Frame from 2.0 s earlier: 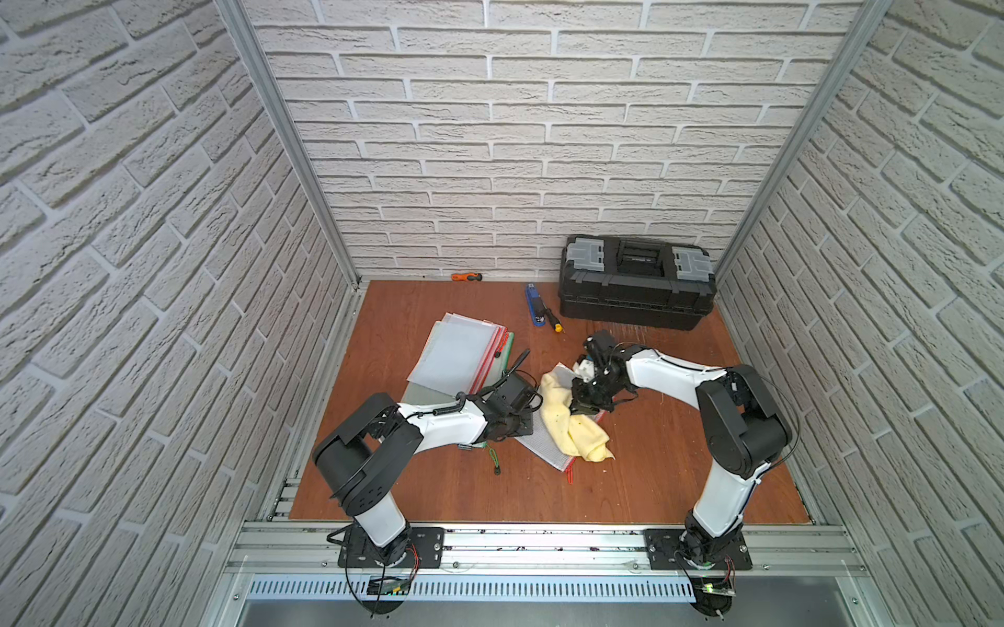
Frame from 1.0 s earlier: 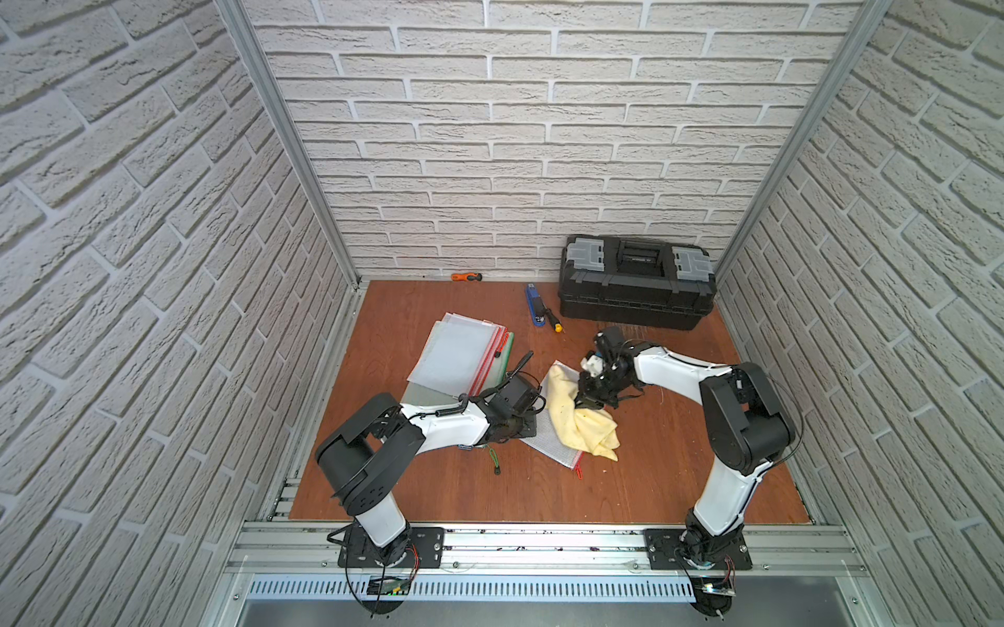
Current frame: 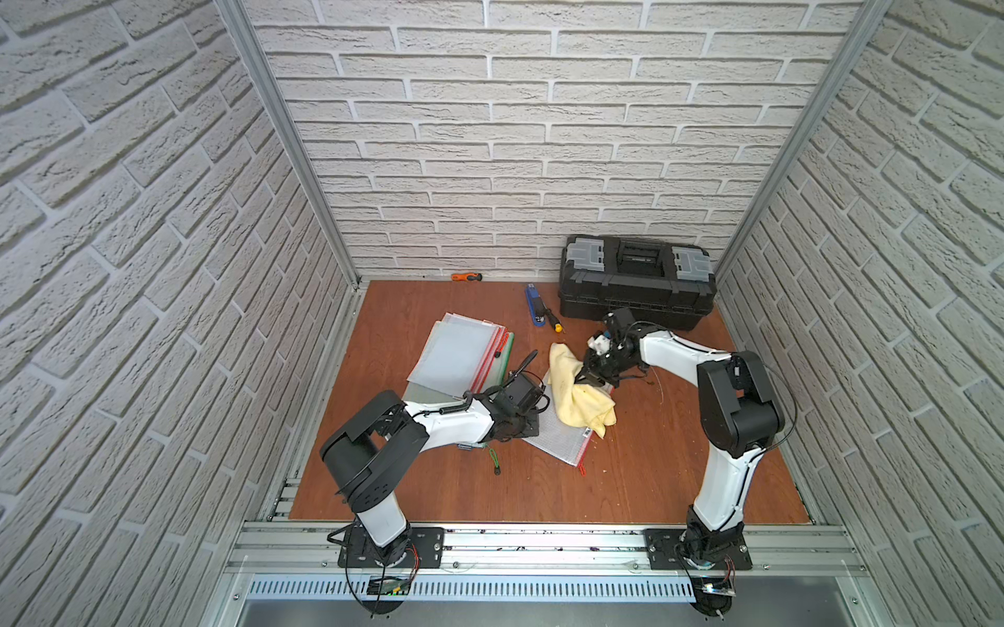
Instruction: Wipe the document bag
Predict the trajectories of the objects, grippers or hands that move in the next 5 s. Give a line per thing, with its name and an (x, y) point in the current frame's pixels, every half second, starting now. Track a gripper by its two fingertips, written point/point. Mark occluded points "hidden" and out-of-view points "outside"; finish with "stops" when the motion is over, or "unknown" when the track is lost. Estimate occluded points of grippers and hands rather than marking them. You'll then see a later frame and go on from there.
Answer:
yellow cloth: (579, 395) (585, 434) (590, 439) (585, 441) (606, 413) (595, 402) (574, 408) (577, 401) (591, 398) (607, 397) (621, 397)
robot's right gripper: (576, 381)/(577, 382) (584, 418)/(585, 419) (582, 426)/(583, 427) (583, 422)/(584, 422) (578, 403)/(579, 404) (570, 395)/(571, 396) (575, 386)/(576, 387) (555, 399)/(555, 399) (600, 377)/(601, 377) (560, 403)/(561, 404) (616, 381)/(617, 382)

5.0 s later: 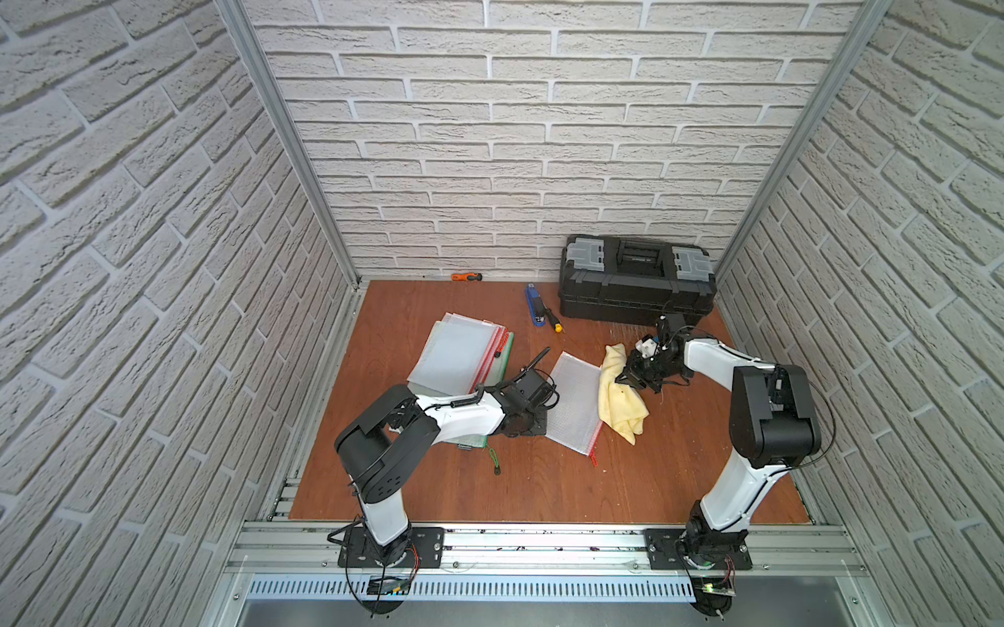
yellow cloth: (621, 397) (615, 403) (667, 404) (675, 415) (675, 415) (675, 414) (676, 414) (676, 414) (670, 417) stops
translucent document bag with red zipper: (577, 404) (572, 407) (571, 410) (571, 406) (571, 406) (571, 406) (571, 406) (568, 406) (505, 357) (425, 337) (390, 349)
robot's left gripper: (535, 426)/(536, 426) (525, 427)/(526, 427) (556, 377)/(588, 387) (585, 414)/(614, 434) (587, 424)/(608, 440) (587, 424)/(603, 437) (593, 430)/(599, 434) (592, 429)/(593, 430) (516, 341)/(518, 342) (391, 343)/(392, 343) (393, 355)/(394, 355)
robot's right gripper: (616, 381)/(617, 382) (619, 374)/(620, 375) (678, 388)/(679, 389) (688, 394)/(689, 395) (688, 394)/(689, 395) (688, 394)/(688, 395) (688, 393)/(689, 394) (689, 393)/(689, 394) (683, 396)/(684, 398) stops

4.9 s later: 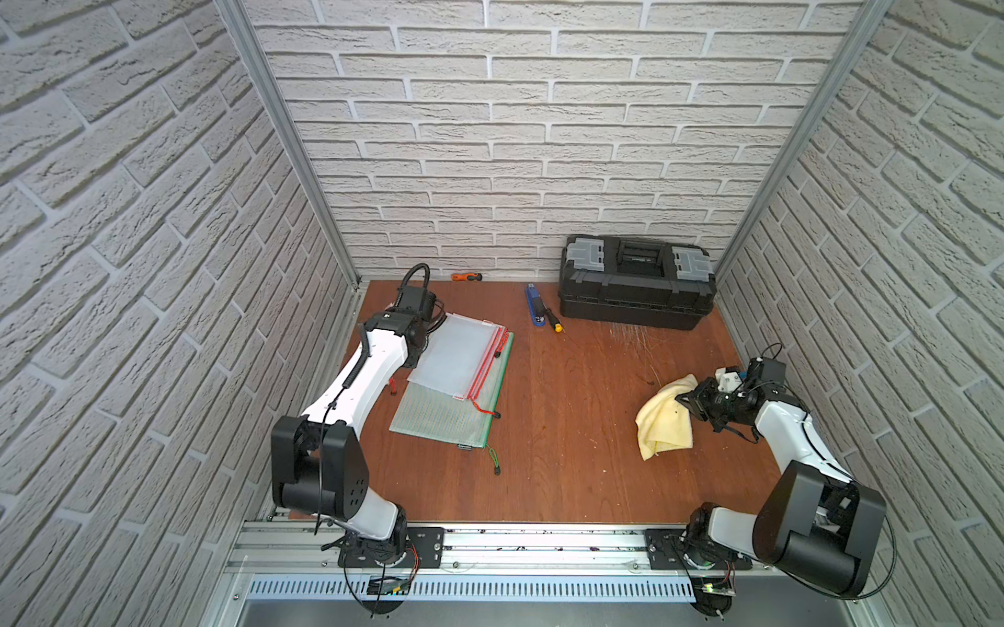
translucent document bag with red zipper: (392, 345) (384, 362) (373, 373) stops
translucent document bag with red zipper: (455, 359) (455, 359) (455, 359) (455, 359) (455, 359) (455, 359) (455, 359) (455, 359) (455, 358) (468, 358) (531, 370)
robot's left gripper: (385, 353)/(386, 353) (400, 363)/(401, 364) (384, 371)/(413, 379) (423, 328)/(459, 333) (470, 351)/(492, 358) (472, 359)/(492, 366) (470, 359)/(489, 364) (473, 361)/(487, 365) (479, 362)/(482, 363) (481, 364)/(482, 364) (563, 359)/(564, 359)

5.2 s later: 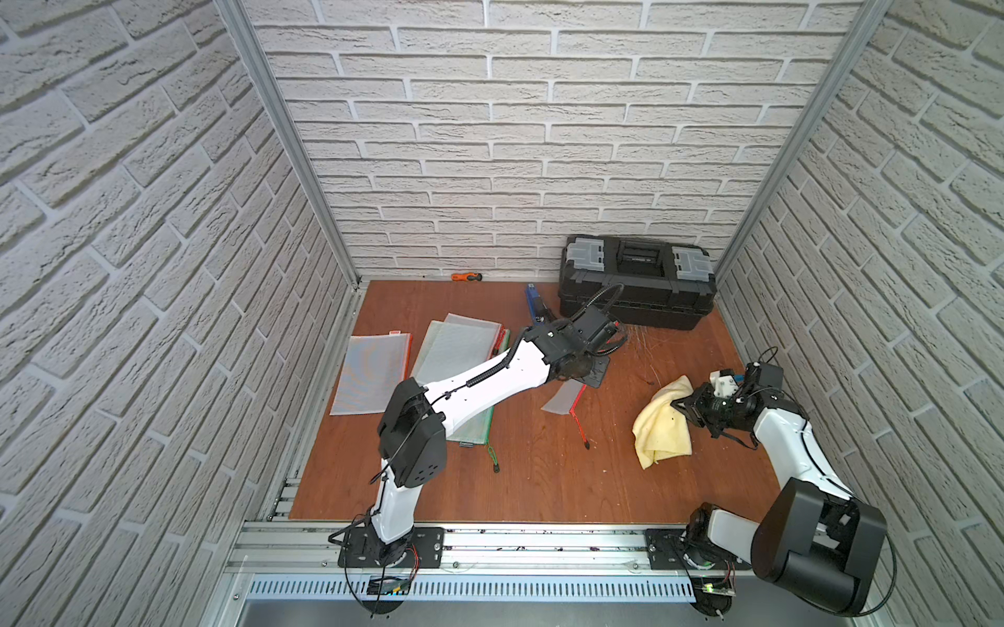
yellow cloth: (662, 423) (663, 422) (665, 421) (659, 412) (648, 395) (585, 421) (567, 429) (556, 434) (564, 423) (582, 419) (563, 441)
translucent document bag with red zipper: (574, 381) (611, 364) (601, 385) (575, 407) (571, 437) (574, 435) stops
robot's left gripper: (591, 368)/(592, 368) (616, 364)/(617, 364) (605, 395)/(606, 395) (608, 407)/(609, 407) (574, 416)/(606, 421) (530, 438)/(531, 438) (522, 460)/(523, 460) (528, 458)/(529, 458) stops
robot's right gripper: (672, 404)/(673, 405) (673, 402)/(674, 403) (675, 402)/(676, 403) (674, 396)/(675, 397) (655, 378)/(656, 379) (574, 400)/(575, 400) (558, 418)/(559, 418) (536, 428)/(537, 428) (554, 414)/(555, 414) (585, 401)/(586, 402) (544, 435)/(545, 435)

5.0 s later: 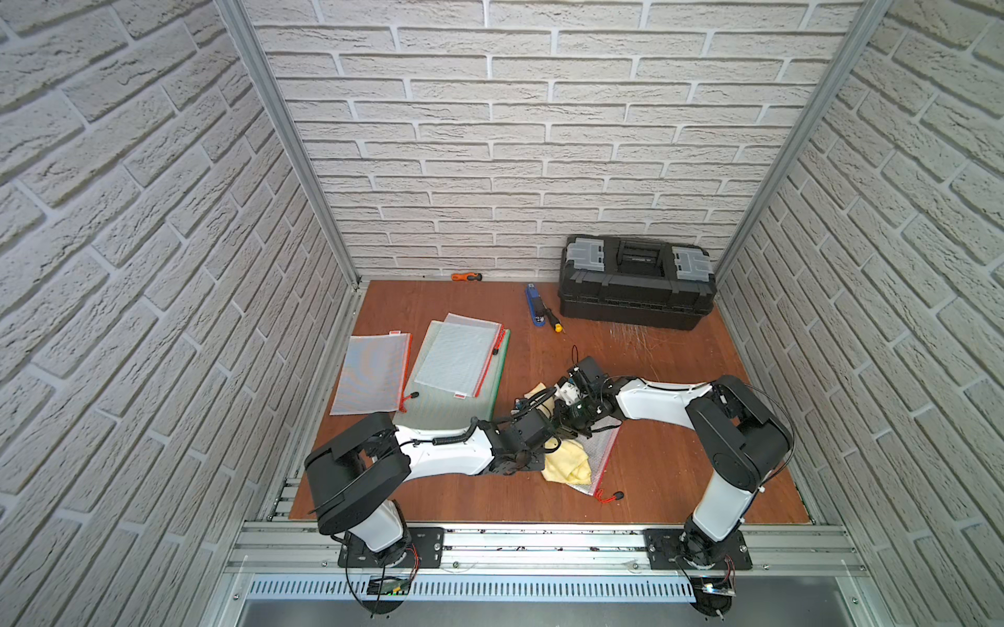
yellow cloth: (562, 442) (600, 413) (585, 459) (619, 434) (625, 442) (625, 452) (623, 456) (606, 440) (589, 424) (588, 435) (584, 444)
translucent document bag with red zipper: (580, 437) (582, 437) (582, 437) (585, 439) (590, 447) (594, 454) (597, 456) (591, 439) (585, 421) stops
robot's left gripper: (532, 456)/(533, 456) (532, 456)/(533, 456) (535, 454)/(536, 454) (536, 453)/(537, 453) (541, 451)/(542, 451) (541, 451)/(542, 451) (537, 452)/(538, 452) (531, 452)/(532, 452) (527, 449)/(528, 449) (535, 434)/(536, 434) (539, 437)/(540, 437)
robot's right gripper: (545, 434)/(546, 434) (598, 396)/(599, 397) (573, 449)/(574, 449) (623, 415)/(624, 416) (590, 469)/(591, 469) (595, 459)/(596, 460) (617, 445)/(618, 446) (592, 405)/(593, 405) (584, 407)/(586, 407) (574, 432)/(575, 432) (569, 434)/(570, 435)

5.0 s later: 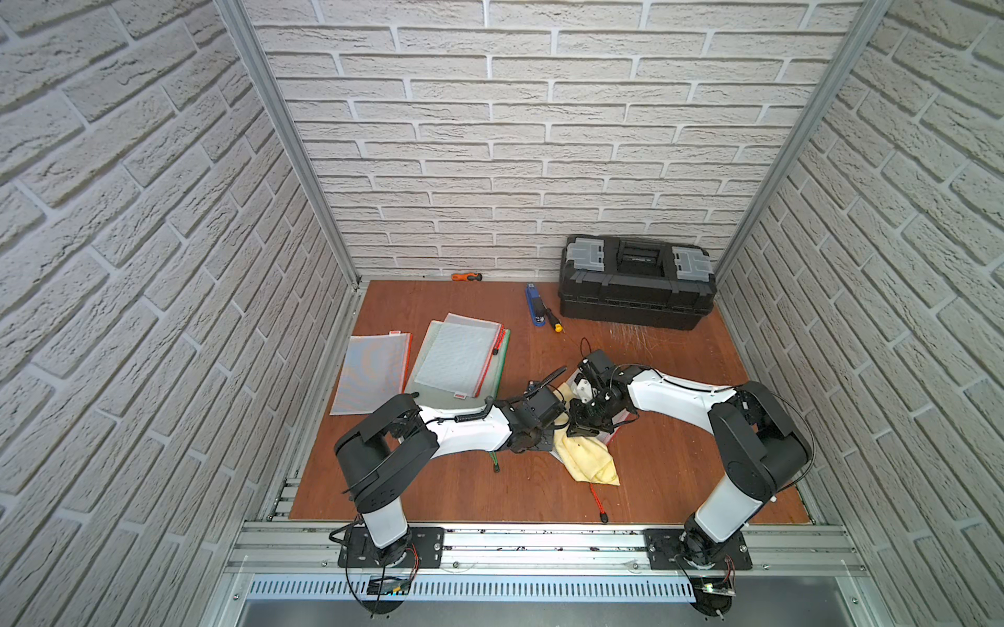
yellow cloth: (584, 444) (587, 437) (621, 422) (656, 406) (690, 390) (687, 389) (684, 387) (682, 387) (686, 386) (691, 385) (695, 384)
translucent document bag with red zipper: (587, 422) (590, 420) (582, 422) (574, 424) (566, 426) (566, 426) (566, 426) (566, 426) (576, 420) (593, 409) (610, 395)
robot's left gripper: (539, 437)/(540, 437) (544, 434)/(545, 434) (544, 433)/(545, 433) (518, 419)/(549, 425) (575, 424)/(601, 445) (580, 442)/(598, 460) (579, 445)/(593, 459) (582, 448)/(592, 458) (585, 447)/(590, 451) (587, 444)/(588, 445) (636, 381)/(637, 382)
robot's right gripper: (569, 434)/(570, 435) (579, 425)/(580, 426) (637, 400)/(638, 401) (688, 365)/(689, 366) (708, 374)/(709, 375) (704, 373)/(705, 374) (702, 372)/(703, 373) (700, 372)/(701, 373) (699, 371)/(700, 372) (700, 370)/(701, 371) (714, 370)/(715, 371)

